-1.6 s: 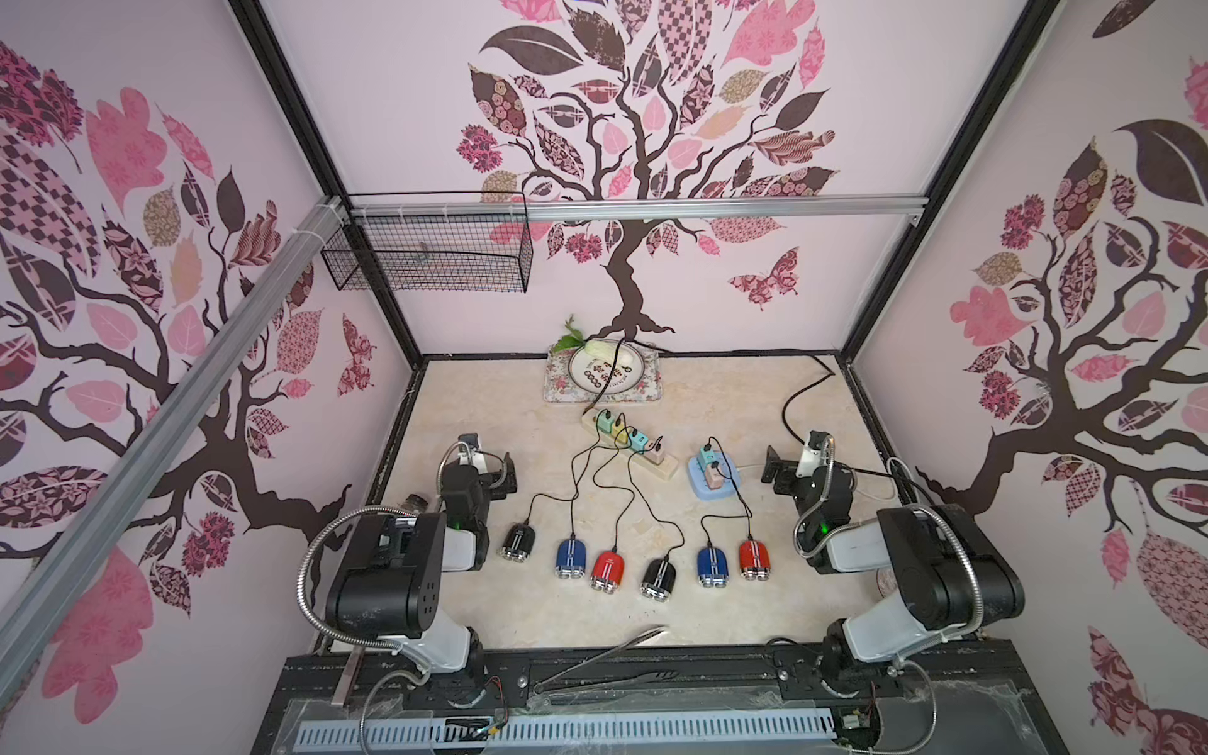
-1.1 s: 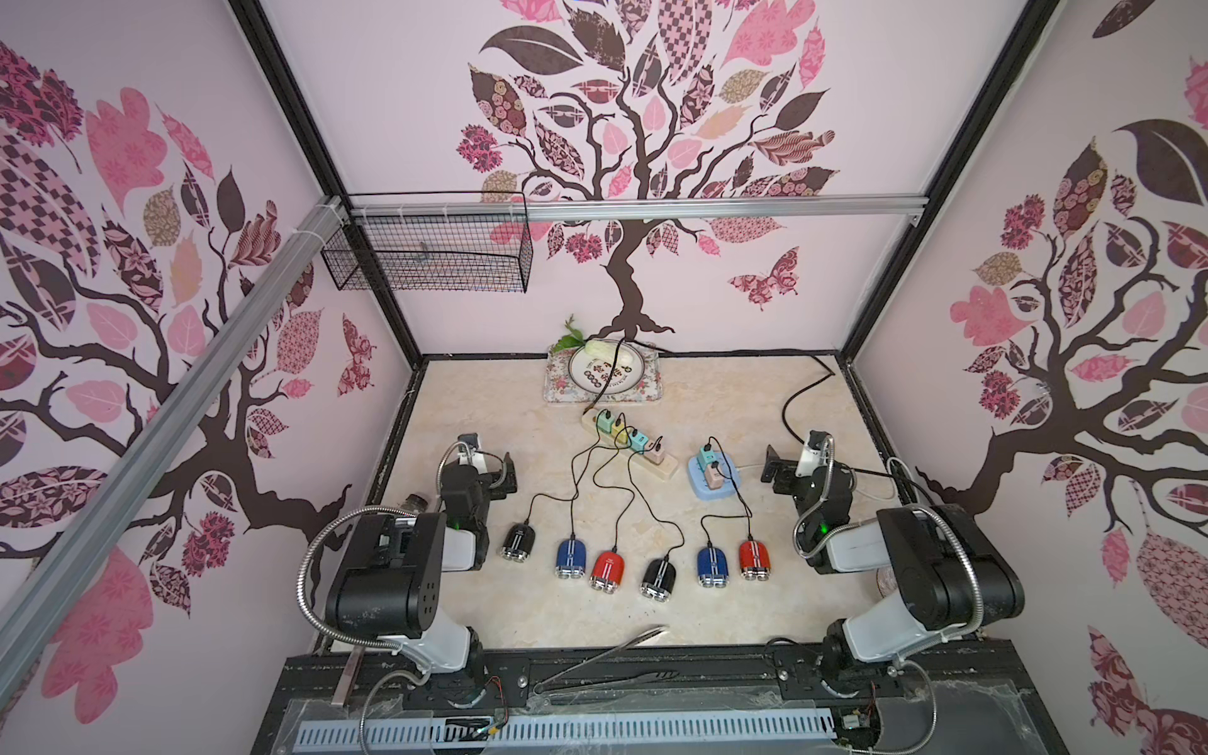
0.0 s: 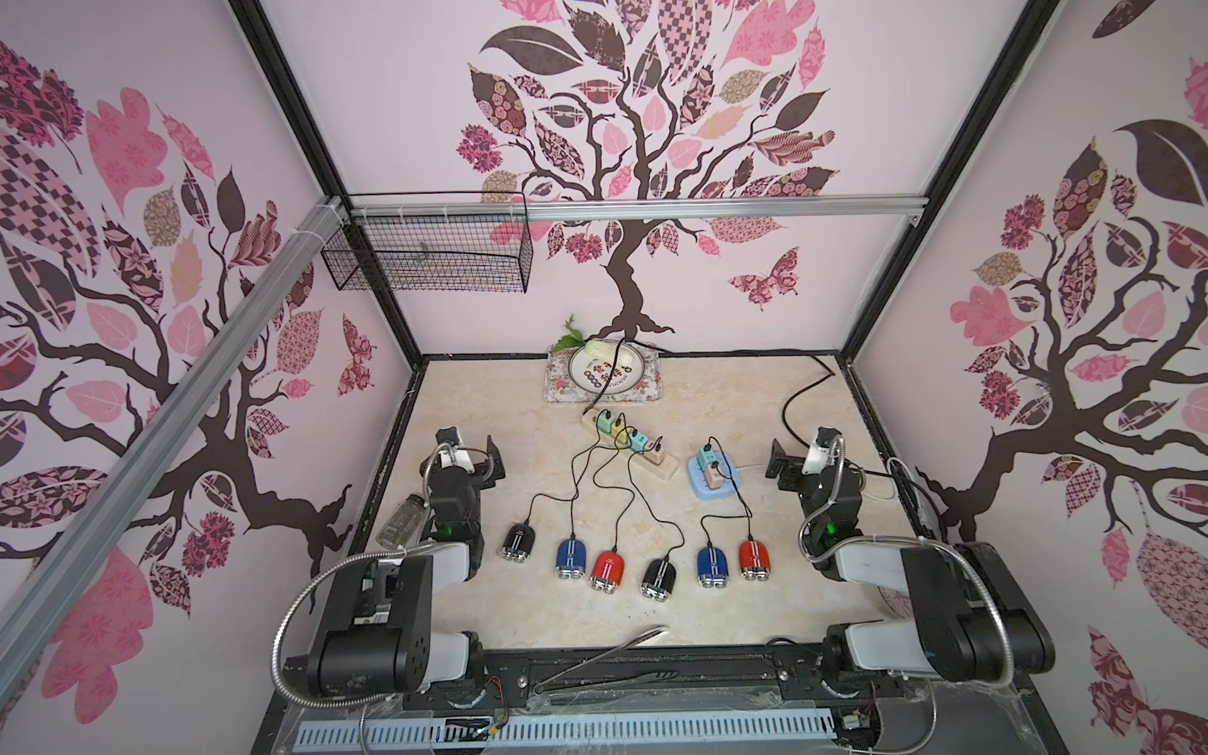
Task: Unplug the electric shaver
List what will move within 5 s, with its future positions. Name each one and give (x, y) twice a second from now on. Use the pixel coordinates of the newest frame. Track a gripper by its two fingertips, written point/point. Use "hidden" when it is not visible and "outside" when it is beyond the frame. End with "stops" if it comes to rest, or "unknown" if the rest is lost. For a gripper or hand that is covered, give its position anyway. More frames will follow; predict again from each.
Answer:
left gripper: (436, 438)/(491, 436) (482, 426)/(532, 423) (528, 413)/(574, 410) (607, 461)/(644, 458) (686, 508)/(714, 507) (725, 539)/(757, 539) (737, 554)/(774, 555) stops
right gripper: (774, 440)/(823, 445) (778, 428)/(815, 436) (781, 417)/(808, 427) (773, 445)/(796, 456) (764, 474)/(784, 485) (763, 476)/(781, 489) (774, 466)/(789, 483) (776, 470)/(794, 460) stops

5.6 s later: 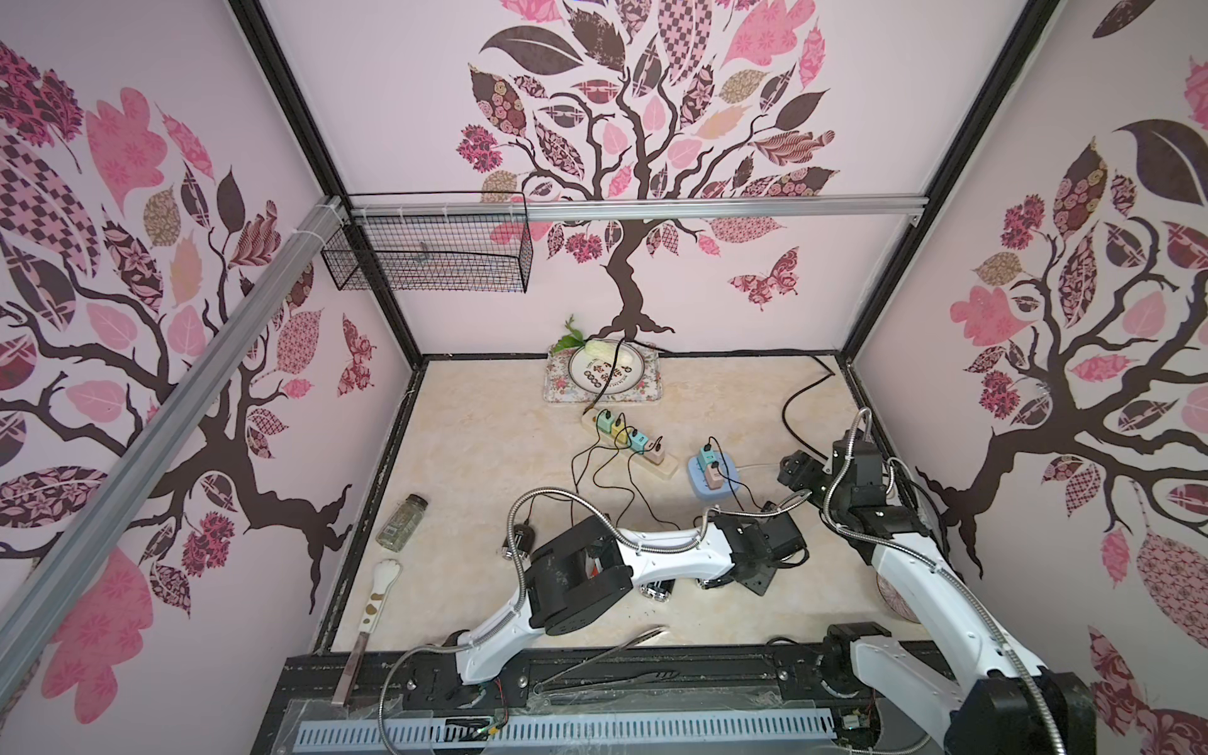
black charging cable: (742, 498) (743, 496) (743, 493) (747, 488) (751, 483) (754, 481) stops
left gripper: (740, 553)/(770, 564) (742, 548)/(771, 560) (743, 543)/(772, 556) (740, 537)/(767, 551) (739, 532)/(765, 549) (740, 530)/(766, 549) stops
right gripper: (778, 476)/(798, 455) (774, 484)/(793, 466) (771, 493)/(788, 477) (765, 503)/(782, 489) (762, 509)/(778, 495) (760, 510)/(774, 497) (758, 510)/(770, 500) (756, 510)/(764, 503) stops

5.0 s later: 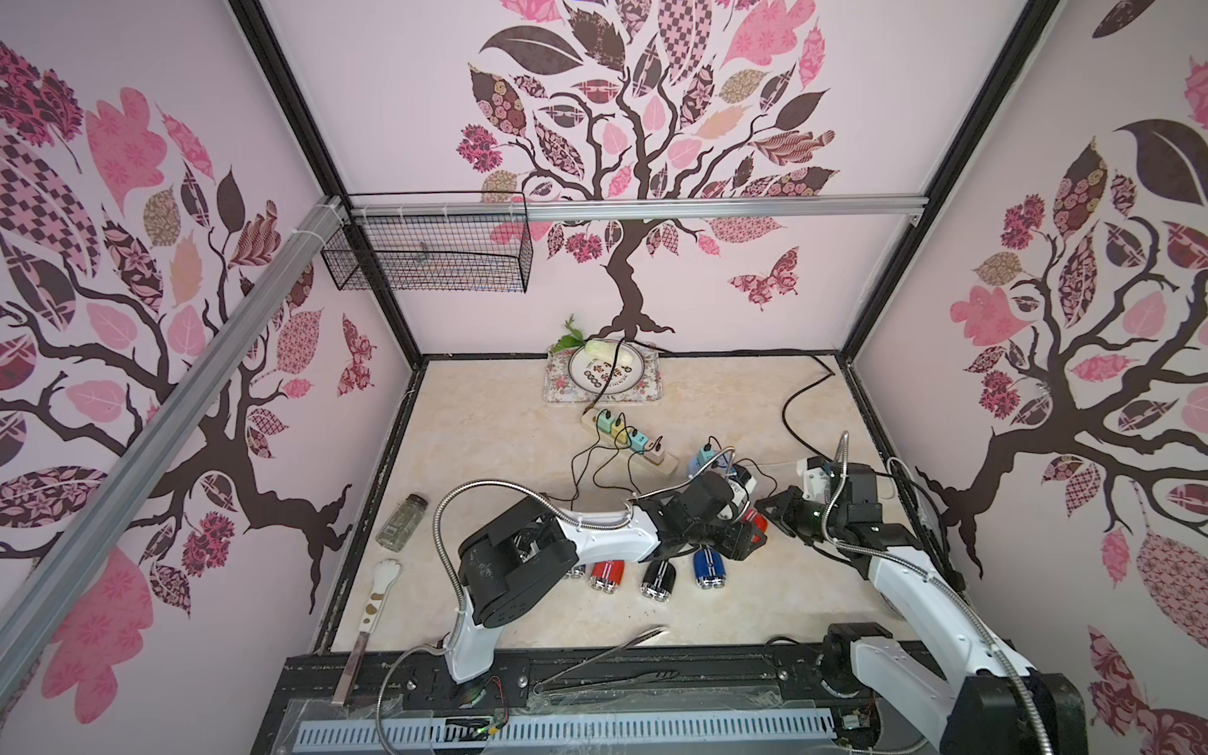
red electric shaver: (751, 530) (753, 530) (759, 555) (764, 557) hidden hidden hidden hidden (753, 557) stops
black charging cable: (757, 474) (757, 474) (761, 466) (761, 466) (759, 468) (757, 476) (757, 478) (755, 479) (750, 490) stops
left gripper: (740, 521)/(764, 542) (740, 521)/(766, 542) (748, 545)/(772, 568) (753, 547)/(780, 568) (744, 545)/(770, 566) (742, 545)/(770, 566) (739, 542)/(773, 568) (740, 538)/(777, 562) (721, 511)/(753, 531) (704, 480)/(723, 505) (696, 464)/(702, 495)
right gripper: (753, 506)/(759, 500) (755, 506)/(761, 500) (770, 493)/(776, 487) (770, 493)/(776, 487) (766, 493)/(772, 487) (765, 501)/(770, 495) (763, 502)/(772, 493) (762, 504)/(777, 486) (766, 496)/(782, 477) (764, 480)/(779, 462) (732, 474)/(745, 457)

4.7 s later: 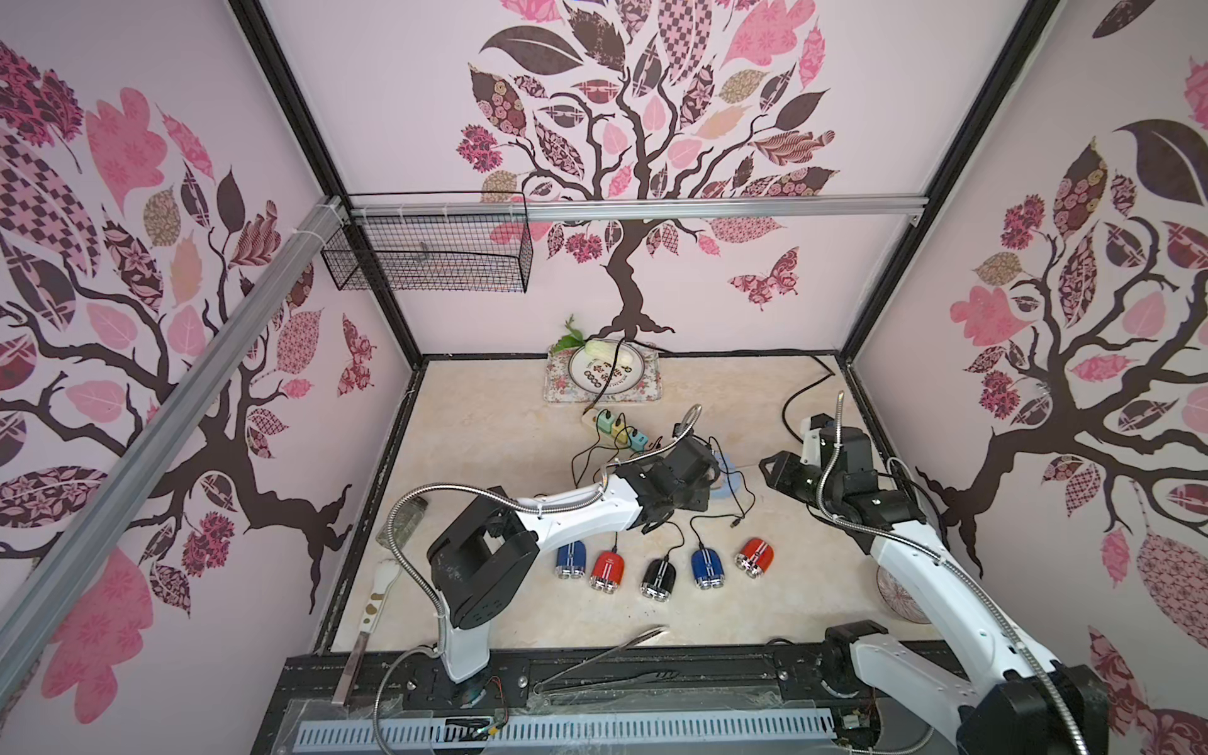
right gripper: (761, 472)/(776, 455) (713, 476)/(725, 459) (712, 481)/(719, 462) stops

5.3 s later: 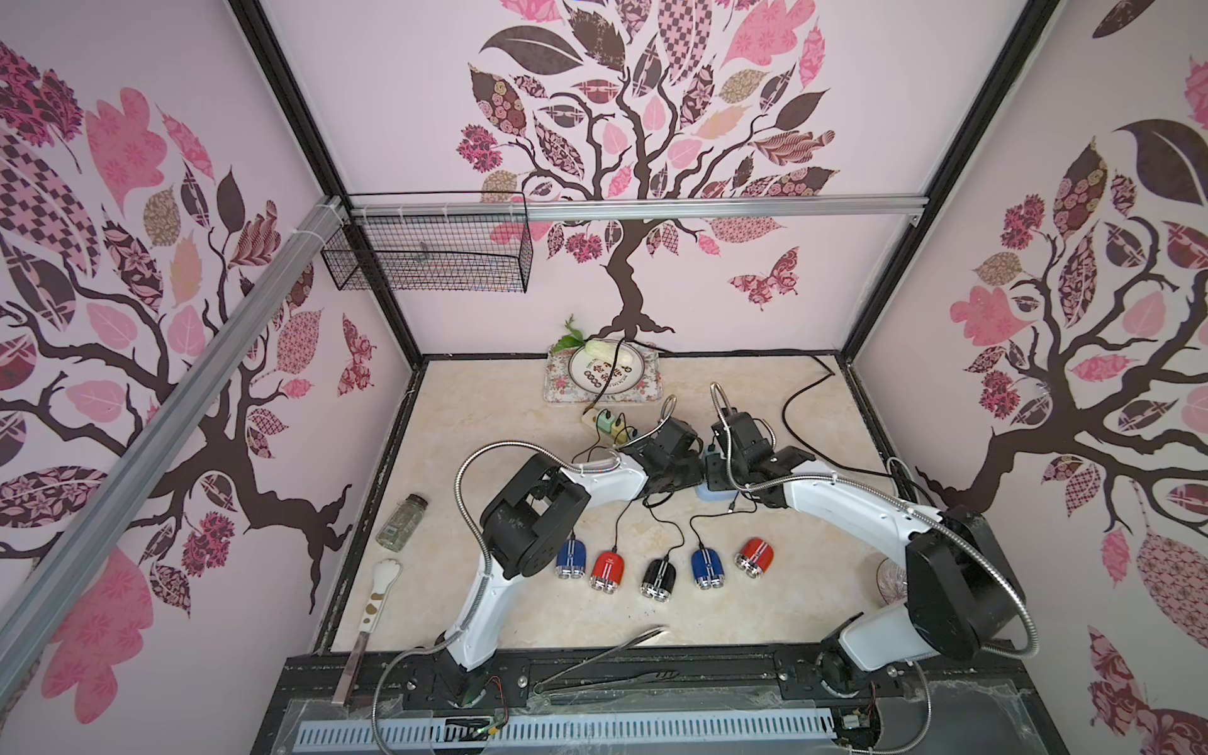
black charging cable: (744, 491) (736, 481) (742, 476) (768, 466) hidden (790, 512) (784, 519) (783, 519) (783, 519) (783, 519) hidden
right gripper: (708, 478)/(712, 462) (710, 470)/(713, 457) (725, 462)/(729, 449) (759, 451)/(762, 438) (781, 477)/(787, 464) (778, 497)/(786, 484) (774, 504)/(781, 490) (775, 506)/(777, 488) (778, 509)/(772, 487) (777, 501)/(769, 478) (749, 499)/(742, 477)

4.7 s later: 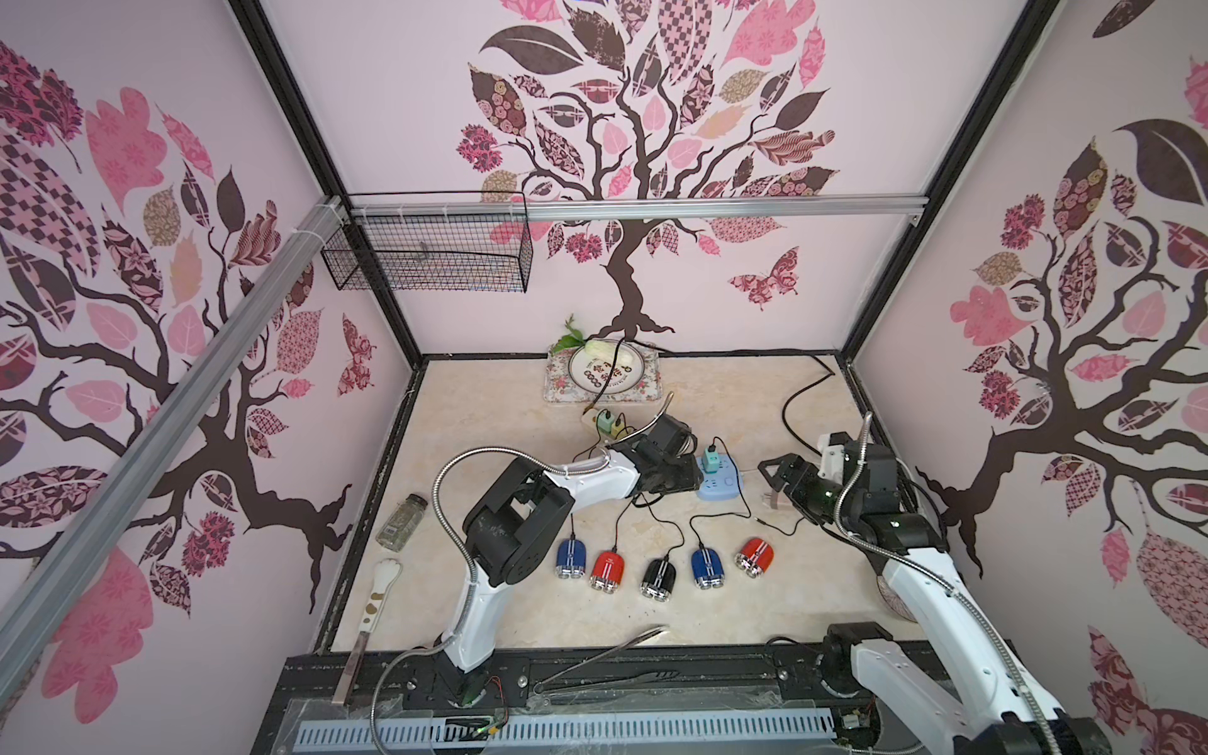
left gripper: (697, 457)/(702, 485) (695, 469)/(704, 498) (690, 529)/(716, 538) (690, 560)/(727, 564) (691, 564)/(728, 571) stops
right gripper: (772, 489)/(761, 464) (734, 506)/(729, 485) (728, 517)/(726, 495) (726, 516)/(724, 495) (725, 516)/(723, 495) (727, 518)/(725, 499) (729, 523)/(727, 505) stops

